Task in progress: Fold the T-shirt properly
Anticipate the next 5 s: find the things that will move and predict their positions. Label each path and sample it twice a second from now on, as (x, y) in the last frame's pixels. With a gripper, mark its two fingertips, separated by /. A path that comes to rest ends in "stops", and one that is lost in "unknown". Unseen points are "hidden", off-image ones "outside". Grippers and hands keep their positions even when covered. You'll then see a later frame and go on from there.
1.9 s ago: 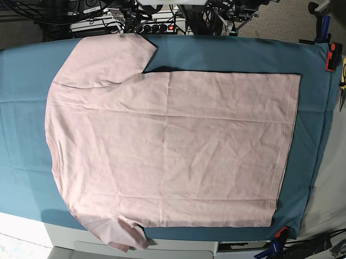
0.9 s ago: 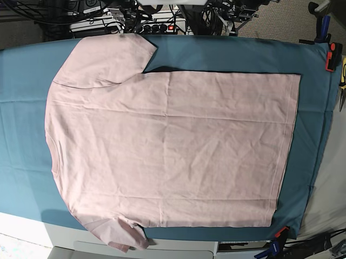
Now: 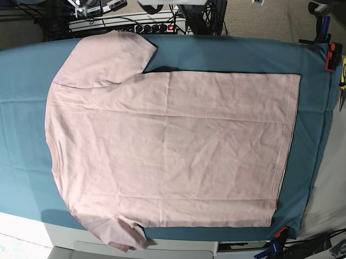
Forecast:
robot's left gripper: outside (292, 26)/(291, 25) (269, 50)/(268, 50) (270, 42)/(269, 41) (269, 43)/(267, 40) (271, 46)/(269, 44) (304, 78)/(294, 76) (306, 83)/(298, 84) (299, 83)/(292, 84) (294, 84)/(293, 85) (299, 84)/(298, 84)
robot's right gripper: outside (30, 36)/(30, 36) (16, 64)/(16, 63) (37, 62)/(37, 62) (72, 70)/(69, 64) (92, 64)/(88, 58) (91, 57)/(91, 57) (91, 57)/(91, 57) (91, 57)/(91, 57) (91, 57)/(91, 57) (92, 53)/(91, 53)

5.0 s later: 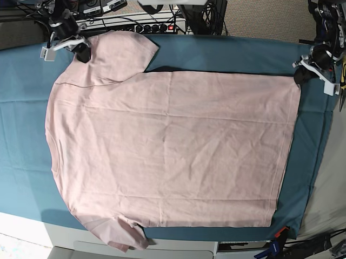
pink T-shirt: (163, 142) (162, 137) (160, 126) (160, 126) (160, 126) (160, 126) (160, 126) (160, 126) (163, 122) (170, 114) (170, 112)
robot's left gripper: (299, 84)/(298, 84) (293, 62)/(292, 62) (308, 79)/(299, 79) (308, 88)/(303, 91) (305, 86)/(299, 88) (303, 83)/(297, 85) (279, 84)/(273, 84) (284, 83)/(278, 83) (285, 74)/(284, 74) (287, 43)/(287, 43) (290, 39)/(289, 39)
robot's right gripper: (92, 53)/(91, 53) (88, 37)/(87, 37) (83, 32)/(83, 31) (83, 33)/(83, 32) (83, 33)/(83, 32) (83, 34)/(83, 34) (83, 34)/(83, 34) (83, 34)/(83, 34) (85, 35)/(85, 35) (75, 43)/(75, 43) (58, 31)/(57, 31)

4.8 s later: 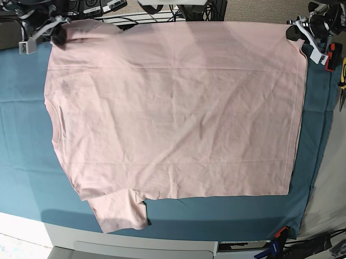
pink T-shirt: (171, 112) (170, 112) (168, 112) (167, 118) (167, 130) (169, 126) (168, 125) (169, 116) (167, 118) (166, 121) (166, 125)
robot's left gripper: (290, 39)/(289, 39) (289, 37)/(289, 37) (288, 34)/(288, 34) (287, 68)/(287, 68) (278, 88)/(277, 88) (312, 78)/(312, 77) (312, 77)/(311, 77) (306, 60)/(305, 59) (304, 61)/(303, 61) (279, 84)/(278, 83) (299, 90)/(299, 90)
robot's right gripper: (66, 36)/(65, 36) (56, 25)/(56, 25) (58, 22)/(58, 22) (51, 56)/(51, 56) (65, 93)/(64, 93) (72, 78)/(72, 78) (66, 71)/(65, 71) (46, 52)/(46, 52) (46, 54)/(46, 54) (54, 59)/(53, 59) (60, 61)/(60, 61)

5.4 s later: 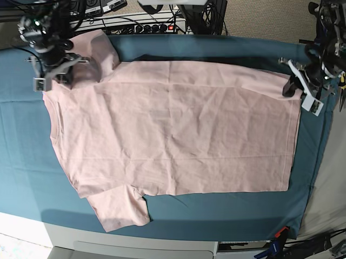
robot's left gripper: (285, 96)/(285, 96) (291, 105)/(290, 104) (292, 105)/(291, 104) (294, 106)/(292, 105) (300, 110)/(293, 107) (308, 118)/(302, 116) (328, 116)/(319, 114) stops
robot's right gripper: (73, 77)/(72, 77) (80, 96)/(80, 96) (82, 107)/(82, 106) (83, 106)/(82, 106) (82, 118)/(80, 117) (74, 134)/(72, 133) (53, 106)/(46, 102) (76, 53)/(70, 49) (80, 66)/(74, 63) (100, 84)/(99, 84) (101, 135)/(100, 134)

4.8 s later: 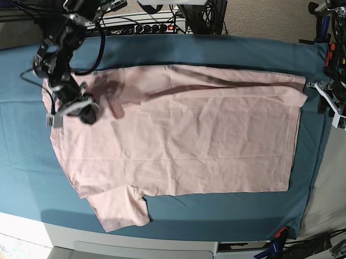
robot's left gripper: (329, 117)/(320, 114) (329, 117)/(320, 114) (329, 114)/(320, 111) (305, 95)/(304, 95) (289, 113)/(289, 113) (312, 88)/(301, 86) (323, 87)/(313, 85) (321, 80)/(312, 79) (323, 86)/(313, 87) (313, 89)/(307, 92) (304, 88)/(297, 90)
robot's right gripper: (97, 117)/(96, 117) (111, 138)/(103, 138) (107, 140)/(97, 139) (41, 118)/(41, 118) (41, 110)/(41, 110) (52, 60)/(39, 56) (44, 63)/(37, 54) (49, 83)/(45, 74) (64, 83)/(63, 82) stops

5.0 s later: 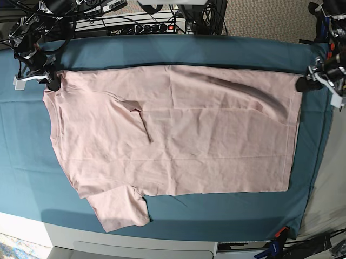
pink T-shirt: (169, 133) (169, 133) (171, 114) stops
robot's left gripper: (304, 88)/(297, 90) (290, 87)/(290, 87) (302, 72)/(301, 72) (315, 73)/(303, 71) outside/(340, 136) (307, 191)/(297, 192) (301, 169)/(295, 174) (290, 164)/(285, 169) (288, 172)/(287, 173) (284, 173)/(283, 174) (283, 173)/(283, 173)
robot's right gripper: (64, 83)/(64, 82) (66, 80)/(66, 80) (59, 58)/(58, 58) (58, 59)/(48, 55) (25, 128)/(13, 123) (92, 187)/(80, 183) (98, 188)/(86, 184) (99, 187)/(87, 184) (95, 188)/(82, 184) (88, 168)/(74, 162) (76, 173)/(62, 167)

